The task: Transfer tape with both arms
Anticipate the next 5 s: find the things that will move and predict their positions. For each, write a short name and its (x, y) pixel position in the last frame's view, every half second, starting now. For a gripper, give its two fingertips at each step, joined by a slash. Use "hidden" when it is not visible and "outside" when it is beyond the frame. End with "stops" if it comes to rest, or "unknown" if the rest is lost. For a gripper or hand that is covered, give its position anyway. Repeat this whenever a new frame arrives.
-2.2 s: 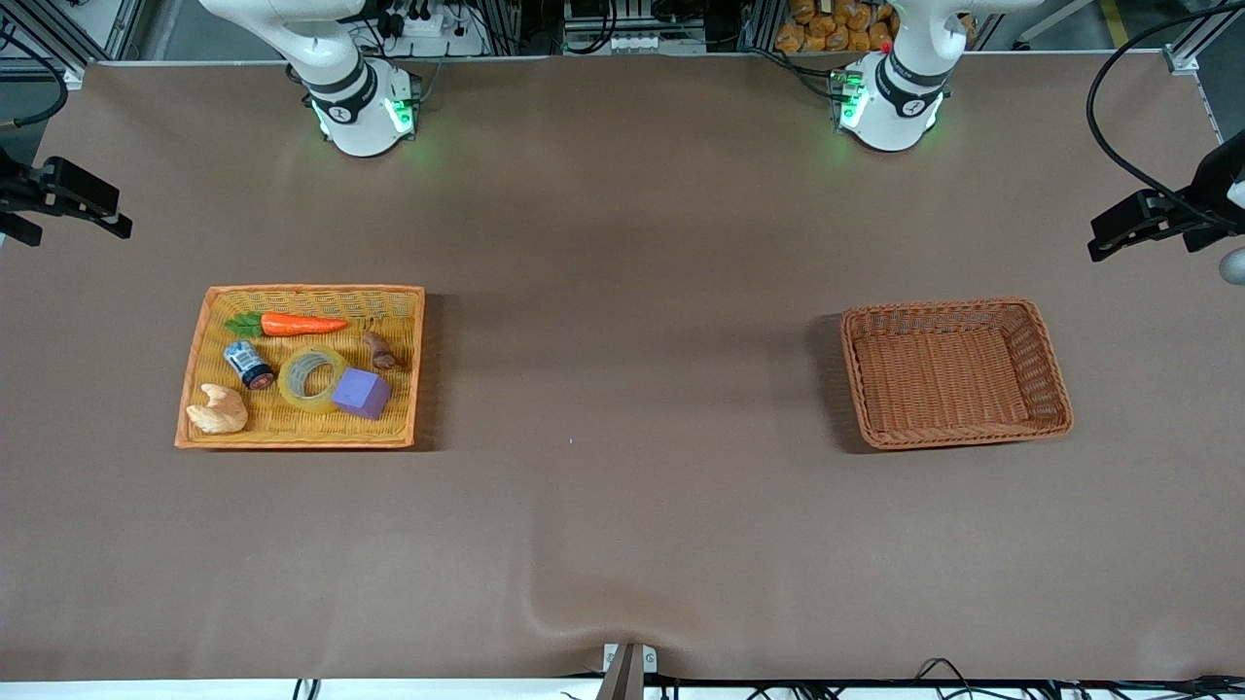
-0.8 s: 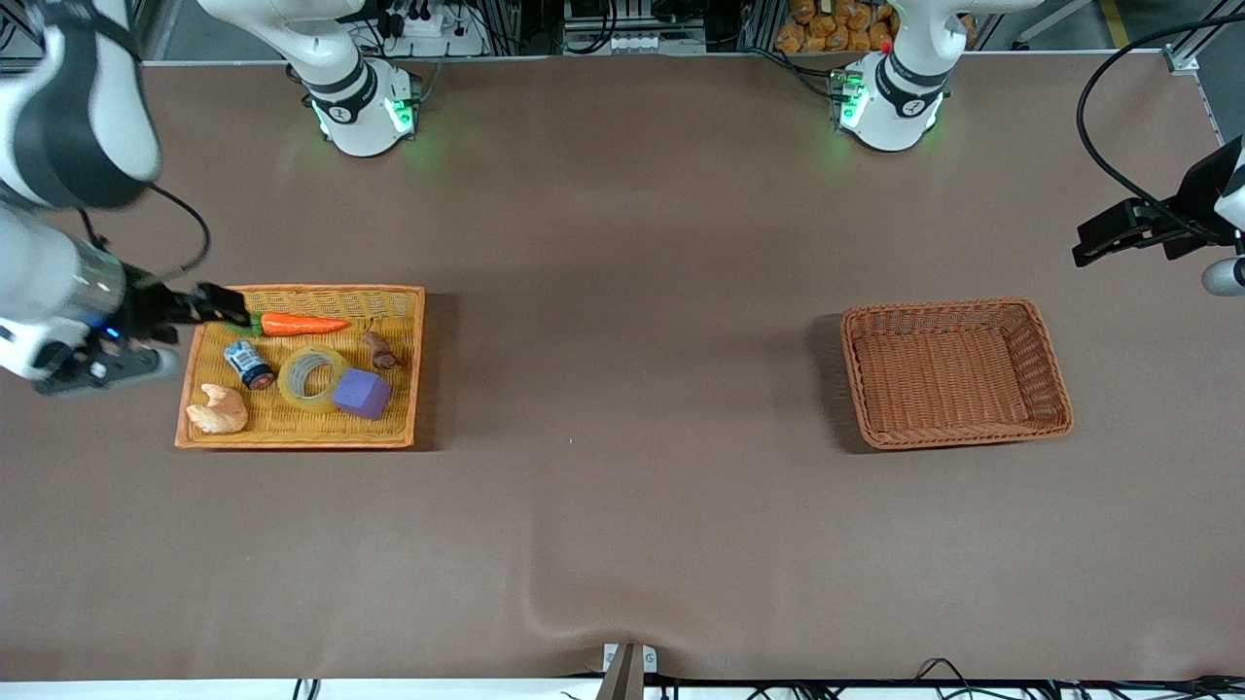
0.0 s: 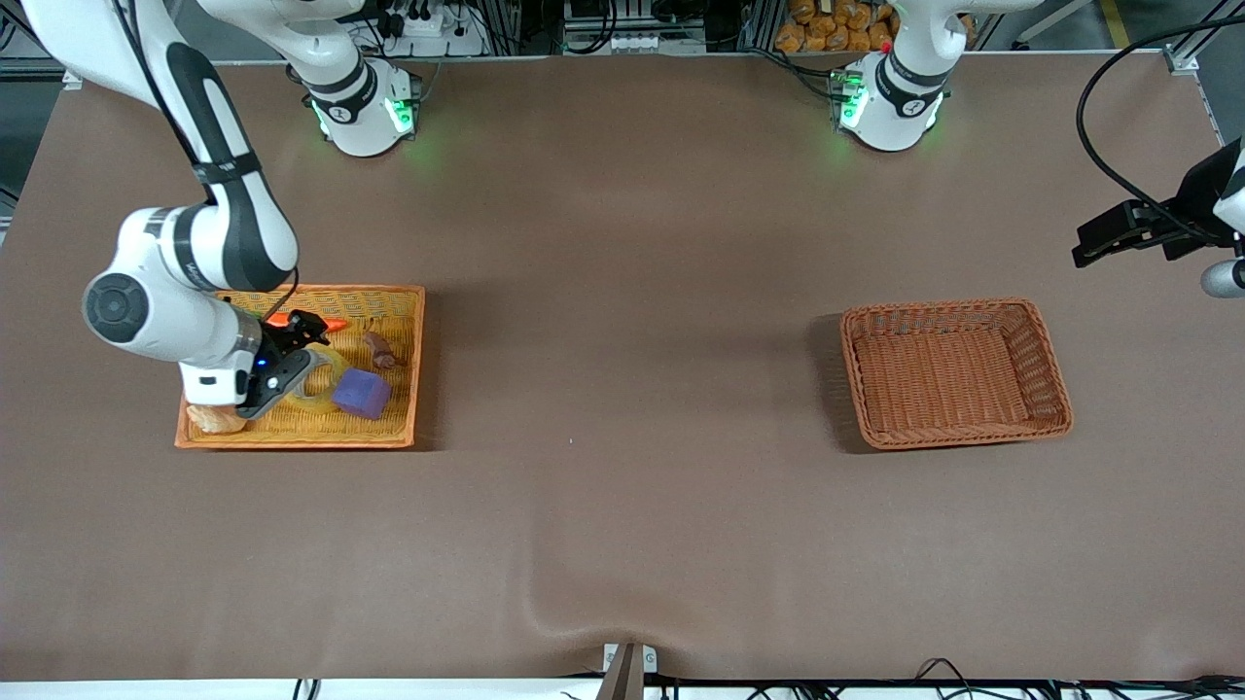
yellow tape roll: (313, 377) (313, 377) (311, 378) (310, 379) (358, 367) (447, 352) (546, 347) (621, 344) stops
robot's left gripper: (1080, 260)/(1162, 252) (1082, 265)/(1163, 257) (1068, 282)/(1149, 275) (1065, 281)/(1146, 274) (1074, 271)/(1157, 264) (1068, 271)/(1151, 266) (1064, 278)/(1146, 273) (1057, 285)/(1138, 280) (1043, 294)/(1123, 290) (888, 333)/(961, 339) (723, 356)/(786, 373)
robot's right gripper: (280, 380)/(321, 342) (306, 374)/(339, 336) (324, 367)/(337, 353) (319, 361)/(328, 351) (303, 341)/(313, 330) (456, 327)/(468, 319) (588, 338)/(602, 334) (632, 341)/(645, 339) (636, 343)/(661, 340) (554, 338)/(614, 335) (375, 327)/(439, 328)

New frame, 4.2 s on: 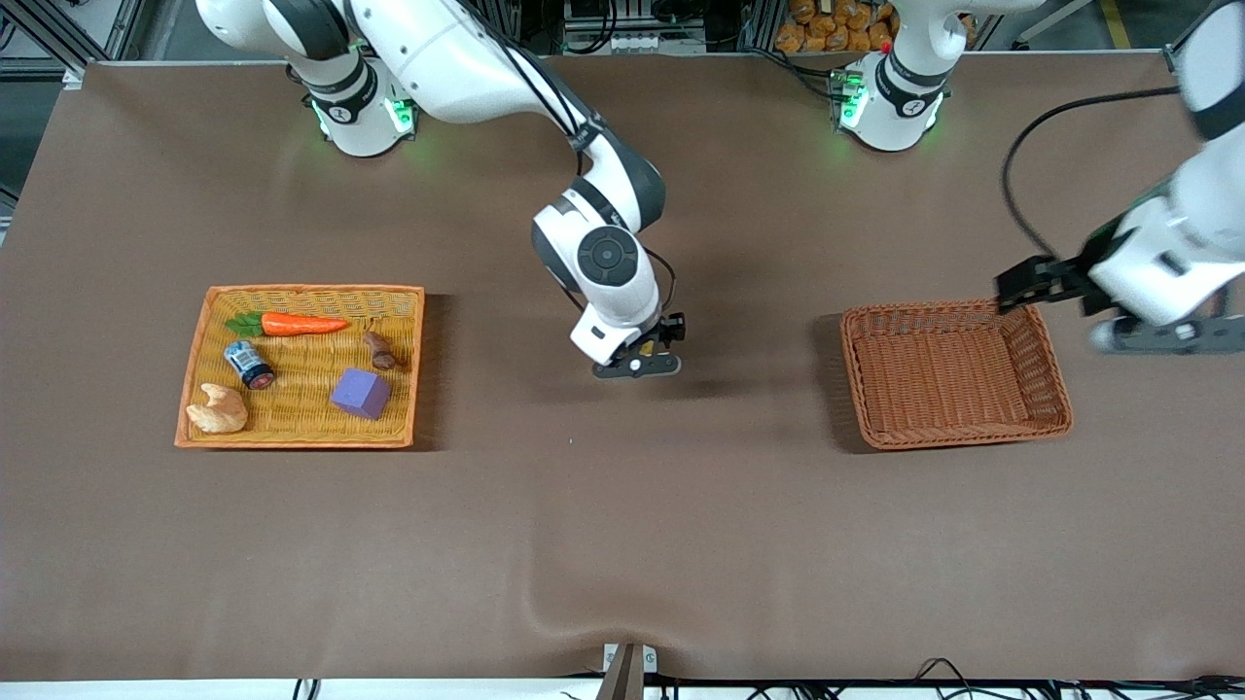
yellow tape roll: (621, 340) (621, 340) (621, 340) (621, 340) (621, 340) (621, 341) (621, 342) (620, 343) (636, 352) (741, 380) (904, 396)
robot's left gripper: (1003, 308)/(1082, 307) (815, 341)/(886, 352) (692, 363)/(750, 380) (639, 355)/(692, 368) (627, 339)/(676, 355) (635, 315)/(683, 331) (624, 332)/(669, 348) (638, 342)/(657, 348) (641, 355)/(653, 358) (767, 387)/(781, 390) (936, 403)/(950, 405)
robot's right gripper: (627, 347)/(665, 343) (494, 333)/(557, 330) (316, 313)/(381, 315) (132, 286)/(203, 279) (52, 252)/(130, 251) (57, 244)/(134, 243) stops

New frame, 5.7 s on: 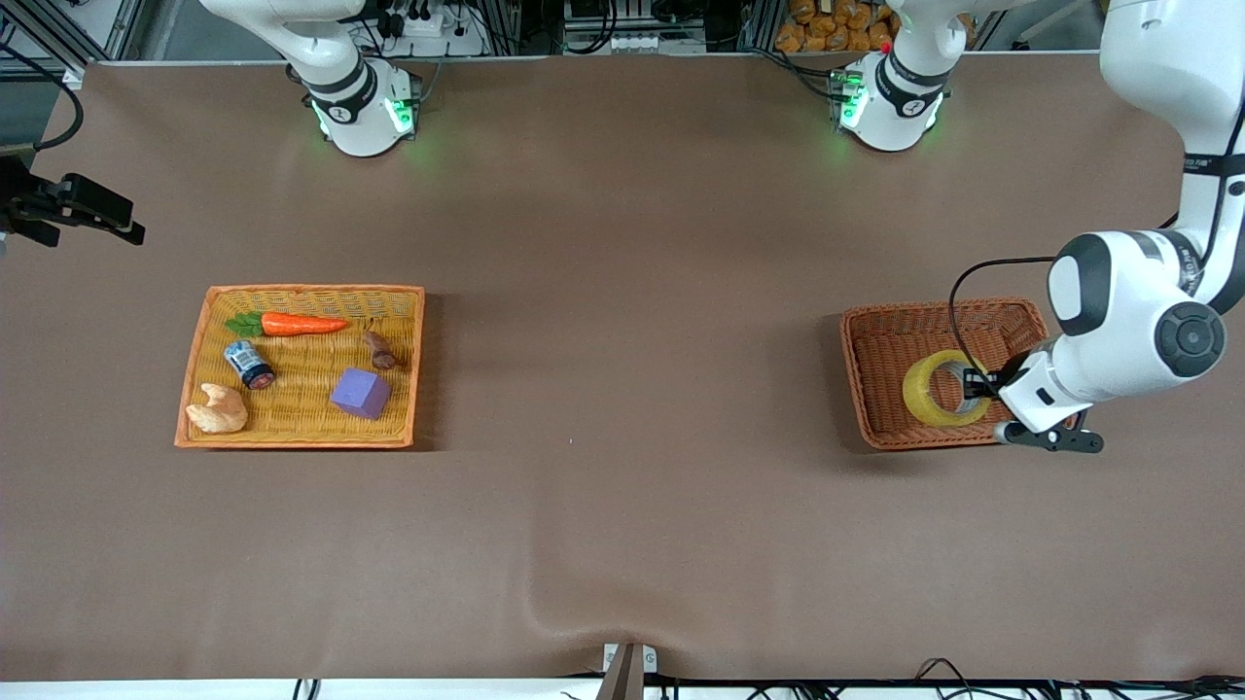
robot's left gripper: (969, 394)/(982, 396) (966, 384)/(979, 386) (987, 376)/(1011, 378) (1032, 411)/(1096, 415) (1049, 404)/(1125, 415) (1102, 327)/(1188, 335) (1115, 282)/(1201, 285) (1082, 262)/(1165, 259) (1074, 239)/(1155, 235) (1052, 237)/(1135, 230) (1072, 237)/(1154, 230)

